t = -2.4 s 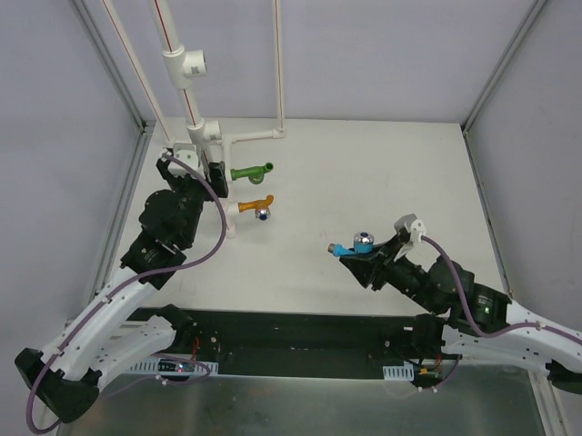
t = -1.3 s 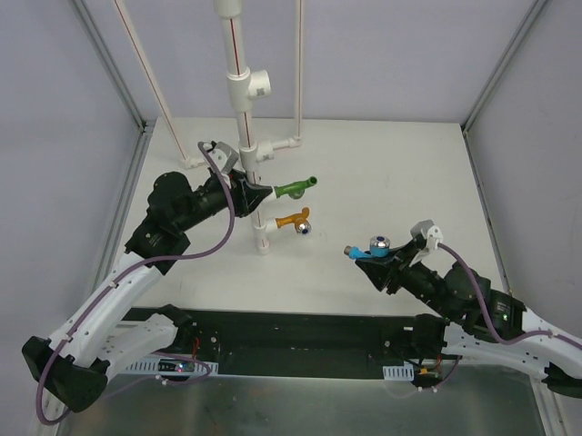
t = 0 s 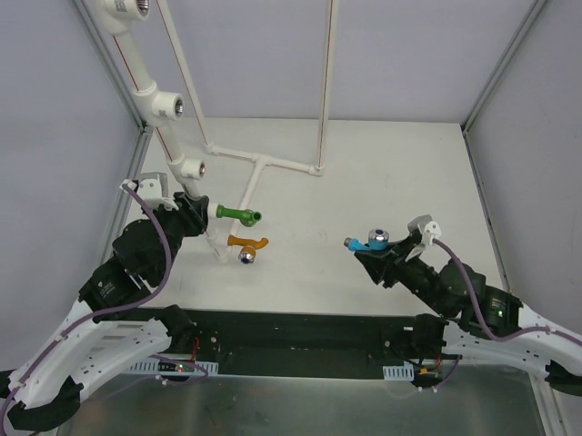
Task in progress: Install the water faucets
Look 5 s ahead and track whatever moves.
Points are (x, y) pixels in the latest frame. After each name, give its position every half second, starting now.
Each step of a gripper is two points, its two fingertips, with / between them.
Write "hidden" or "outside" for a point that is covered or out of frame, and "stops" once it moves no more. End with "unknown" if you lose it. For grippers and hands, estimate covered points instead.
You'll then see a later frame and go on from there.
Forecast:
blue faucet: (369, 243) (303, 191) (263, 159) hidden hidden hidden hidden hidden hidden (352, 165) (353, 174)
white pipe frame with sockets: (227, 145) (228, 145) (230, 145) (231, 144) (235, 144) (244, 144) (268, 146) (279, 148) (283, 149) (284, 149) (286, 153)
green faucet: (240, 215) (241, 215) (242, 215) (244, 215) (247, 214) (252, 214) (255, 221) (255, 223) (255, 224) (253, 224) (256, 228)
orange faucet: (247, 247) (248, 247) (249, 247) (252, 246) (254, 245) (258, 245) (260, 252) (259, 254) (258, 254) (257, 254) (260, 258)
robot's left gripper: (190, 198)/(202, 197) (194, 199)/(209, 197) (199, 199)/(213, 198) (202, 199)/(215, 198) (207, 198)/(220, 197) (210, 198)/(223, 198) (210, 203)/(222, 202) (214, 210)/(227, 213) (208, 178)/(234, 191) (219, 162)/(241, 173) (239, 172)/(245, 177)
robot's right gripper: (357, 251)/(364, 246) (298, 201)/(306, 197) (265, 164)/(272, 161) (287, 139)/(294, 136) (306, 127)/(313, 125) (313, 124)/(320, 122) (357, 156)/(365, 156) (367, 154)/(375, 155) (337, 164)/(346, 163) (341, 165)/(351, 163) (346, 180)/(355, 178)

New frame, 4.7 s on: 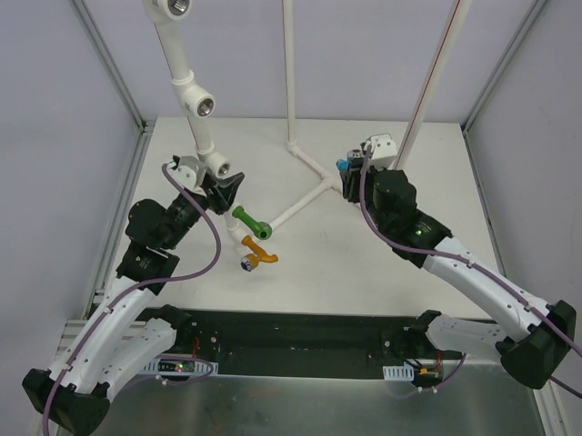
blue faucet: (352, 165) (352, 181) (332, 204) (312, 226) (307, 231) (305, 235) (293, 235) (283, 233) (281, 226) (277, 225) (275, 229)
white pipe frame with sockets: (284, 149) (287, 156) (286, 164) (284, 170) (294, 174) (305, 179) stops
green faucet: (253, 223) (257, 231) (258, 243) (258, 252) (269, 258) (281, 263) (281, 263) (280, 263) (280, 262) (279, 261) hidden
orange faucet: (257, 254) (262, 261) (263, 272) (263, 282) (272, 286) (282, 291) stops
robot's left gripper: (232, 165)/(242, 172) (242, 180)/(248, 185) (240, 199)/(246, 206) (238, 199)/(244, 205) (239, 203)/(245, 209) (264, 214)/(269, 221) stops
robot's right gripper: (344, 170)/(353, 169) (343, 189)/(352, 187) (317, 224)/(326, 217) (304, 228)/(313, 219) (294, 233)/(303, 222) (297, 233)/(307, 223) (279, 246)/(288, 235) (280, 229)/(291, 218) (275, 223)/(285, 212) (273, 223)/(283, 213) (270, 223)/(280, 213)

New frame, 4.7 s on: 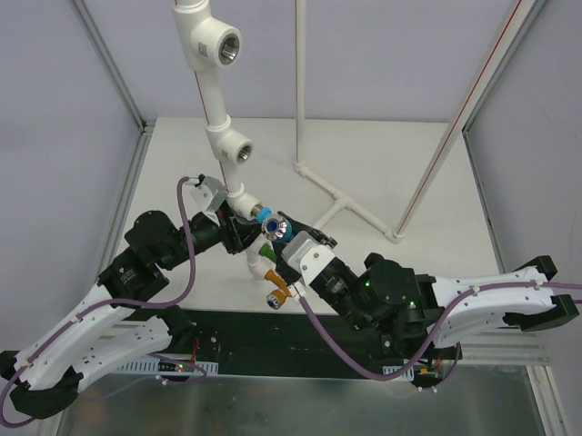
robot's right gripper: (273, 223)/(283, 213) (269, 223)/(279, 213) (272, 230)/(280, 219) (267, 229)/(273, 218) (268, 226)/(275, 215) (265, 226)/(274, 215) (261, 225)/(270, 219) (259, 225)/(264, 226) (257, 226)/(262, 227) stops

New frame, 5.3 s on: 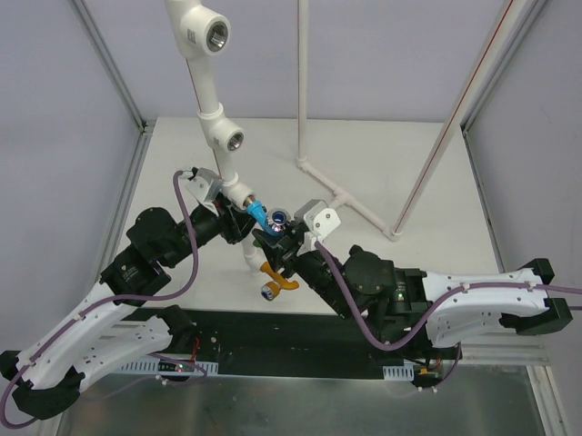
blue faucet: (270, 221) (264, 222) (259, 227) (258, 228) (258, 228) (273, 214) (281, 207) (285, 205) (284, 214) (284, 219) (279, 219)
robot's right gripper: (259, 228)/(269, 220) (269, 225)/(277, 214) (272, 219)/(276, 209) (268, 221)/(267, 214) (268, 223)/(271, 213) (266, 220)/(275, 209) (266, 218)/(274, 212) (265, 217)/(271, 215) (260, 233)/(267, 229) (273, 233)/(282, 225) (281, 228)/(289, 217)

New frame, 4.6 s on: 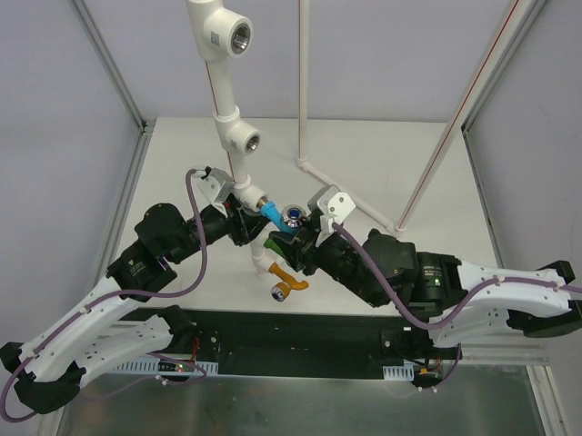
blue faucet: (285, 218) (279, 219) (273, 224) (271, 224) (276, 221) (289, 226) (296, 244) (299, 245) (294, 239) (293, 234) (292, 233)
robot's left gripper: (270, 205)/(277, 213) (271, 205)/(278, 213) (270, 204)/(277, 212) (271, 205)/(278, 213) (272, 205)/(278, 213) (270, 203)/(278, 211) (242, 216)/(263, 238) (251, 226)/(256, 250) (263, 214)/(257, 231) (267, 216)/(264, 223) (269, 218)/(267, 221)
robot's right gripper: (275, 232)/(284, 223) (282, 227)/(290, 215) (285, 221)/(289, 210) (280, 221)/(280, 212) (279, 220)/(287, 208) (275, 223)/(283, 215) (290, 257)/(295, 246) (279, 266)/(283, 257) (283, 250)/(286, 242) (279, 245)/(283, 237) (276, 241)/(280, 234)

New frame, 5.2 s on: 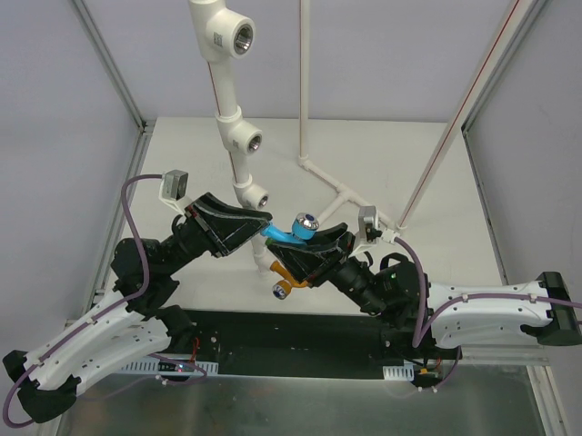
blue faucet: (292, 233) (292, 236) (289, 232) (288, 230) (287, 228) stops
robot's left gripper: (269, 217)/(267, 220) (270, 216)/(268, 219) (262, 208)/(260, 209) (263, 207)/(261, 208) (263, 204)/(261, 205) (262, 204)/(261, 205) (262, 204)/(261, 205) (264, 204)/(262, 205) (263, 201)/(261, 201) (262, 201)/(260, 201) (262, 205)/(260, 206)
robot's right gripper: (276, 241)/(280, 234) (277, 243)/(286, 228) (276, 242)/(288, 225) (266, 242)/(279, 224) (263, 237)/(277, 220) (266, 240)/(279, 224) (270, 238)/(281, 223) (266, 234)/(276, 221) (262, 228)/(267, 223) (264, 228)/(269, 222) (267, 233)/(272, 226)

